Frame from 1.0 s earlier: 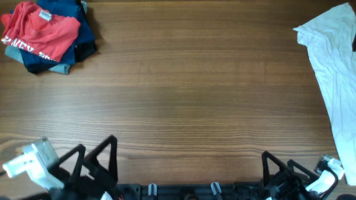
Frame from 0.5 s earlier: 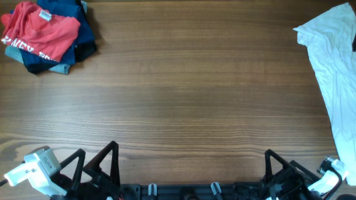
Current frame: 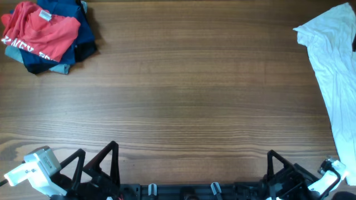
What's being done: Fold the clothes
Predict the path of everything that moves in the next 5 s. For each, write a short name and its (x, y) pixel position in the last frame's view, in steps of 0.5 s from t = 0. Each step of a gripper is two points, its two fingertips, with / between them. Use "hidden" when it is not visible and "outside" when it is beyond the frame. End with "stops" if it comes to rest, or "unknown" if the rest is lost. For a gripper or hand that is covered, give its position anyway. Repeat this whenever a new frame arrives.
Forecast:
robot's left gripper: (90, 151)/(122, 146) (90, 152)/(122, 146) (90, 152)/(121, 146) (90, 152)/(122, 146) (90, 152)/(122, 146) (90, 152)/(122, 146) (93, 133)/(125, 140) (106, 105)/(132, 111) (104, 103)/(132, 110) (103, 106)/(130, 110) (103, 106)/(130, 110)
robot's right gripper: (271, 151)/(294, 164) (270, 112)/(292, 119) (251, 104)/(278, 103) (251, 102)/(281, 98) (248, 104)/(277, 100) stops

